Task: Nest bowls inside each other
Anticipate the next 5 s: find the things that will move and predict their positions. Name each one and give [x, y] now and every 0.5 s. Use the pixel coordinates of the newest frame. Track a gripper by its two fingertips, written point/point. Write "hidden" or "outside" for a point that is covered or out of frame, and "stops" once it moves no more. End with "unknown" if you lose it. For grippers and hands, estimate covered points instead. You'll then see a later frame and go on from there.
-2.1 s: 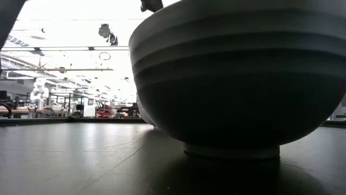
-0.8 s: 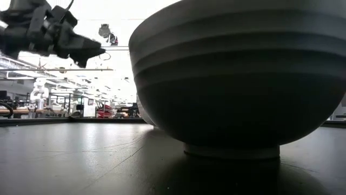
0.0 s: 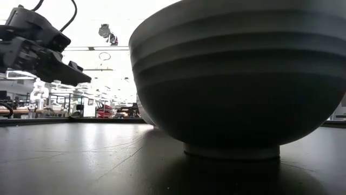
left gripper: [91, 80]/[83, 69] [91, 69]/[84, 63] [95, 62]/[89, 57] [95, 63]/[88, 58] [95, 63]/[88, 58] [95, 64]/[88, 58] [94, 67]/[87, 62] [94, 70]/[85, 65] stops

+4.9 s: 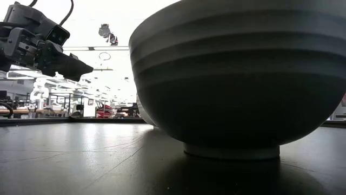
pink bowl: hidden hidden hidden hidden hidden hidden [192, 8] [181, 12] [180, 21] hidden hidden
left gripper: [94, 69]/[85, 64] [94, 69]/[85, 64] [94, 69]/[85, 64] [92, 70]/[84, 64] [92, 71]/[84, 64] [92, 72]/[84, 64] [92, 72]/[84, 64] [90, 78]/[83, 68] stops
right gripper: outside outside outside outside outside outside [205, 8]/[211, 12] [194, 12]/[199, 16] [191, 21]/[197, 25] [191, 33]/[197, 37] [192, 46]/[197, 50]

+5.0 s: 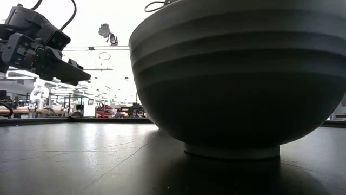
right gripper: [192, 46]/[197, 50] [196, 46]/[201, 50] [199, 47]/[204, 51] [199, 46]/[204, 50] [199, 46]/[204, 50] [198, 45]/[205, 49] [198, 47]/[205, 51] [198, 47]/[205, 51] [197, 47]/[207, 51] [195, 47]/[210, 51] outside

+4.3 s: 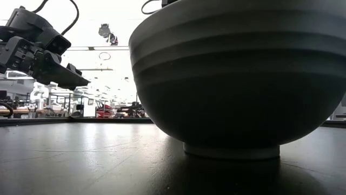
left gripper: [90, 82]/[82, 72] [89, 80]/[83, 71] [88, 78]/[83, 70] [86, 76]/[83, 69] [83, 68]/[76, 60] [80, 61]/[70, 53] [79, 57]/[68, 50] [79, 56]/[68, 49] [88, 51]/[77, 43] [109, 36]/[98, 25] [130, 29]/[119, 9]

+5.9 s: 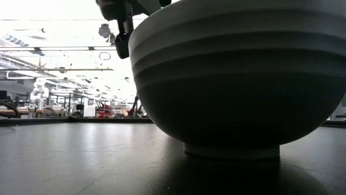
gray ribbed bowl: [241, 73] [241, 73] [240, 73] [228, 74] [193, 55] [165, 24] hidden hidden hidden hidden hidden
left gripper: [157, 51]/[187, 14] [168, 59]/[203, 33] [179, 68]/[202, 49] [178, 67]/[186, 58] [157, 42]/[165, 35] [138, 8]/[146, 0] outside outside outside [176, 0]/[181, 0] [177, 4]/[182, 2]

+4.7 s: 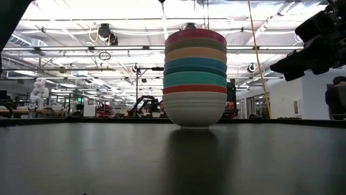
gray ribbed bowl: hidden [190, 6] [188, 11] [190, 25] [188, 33] [186, 36] [181, 31] [177, 26] [173, 22] [173, 19] [173, 17]
pink bowl: [196, 50] [196, 50] [196, 50] [195, 50] [191, 47] [185, 44] [181, 40] [176, 35] [172, 31] [172, 29] [172, 28]
taupe bowl: [196, 60] [196, 60] [196, 60] [196, 60] [191, 57] [185, 54] [180, 50] [175, 47] [171, 43] stops
peach bowl: [196, 68] [196, 68] [196, 68] [196, 68] [191, 66] [185, 64] [180, 60] [175, 57] [171, 53] stops
blue bowl: [195, 77] [195, 77] [195, 77] [195, 77] [191, 76] [185, 74] [179, 71] [174, 68] [170, 65] stops
dark teal bowl: [195, 85] [195, 85] [195, 85] [195, 85] [190, 84] [184, 82] [179, 80] [174, 77] [169, 75] stops
turquoise bowl: [195, 91] [195, 91] [195, 91] [195, 91] [190, 90] [184, 88] [178, 87] [173, 85] [169, 83] stops
red bowl: [195, 102] [195, 102] [195, 102] [195, 102] [190, 102] [184, 101] [178, 100] [173, 99] [168, 98] stops
white ribbed bowl: [195, 110] [195, 110] [195, 110] [195, 110] [190, 110] [184, 109] [178, 109] [173, 108] [168, 107] stops
left gripper: [176, 0]/[181, 0] [178, 7]/[182, 4] [177, 14]/[182, 10] [179, 27]/[183, 24] [178, 34]/[183, 30] [176, 37]/[181, 33] [172, 33]/[178, 29] [169, 29]/[174, 25] [165, 24]/[172, 20] [162, 16]/[176, 11] [159, 11]/[178, 5]

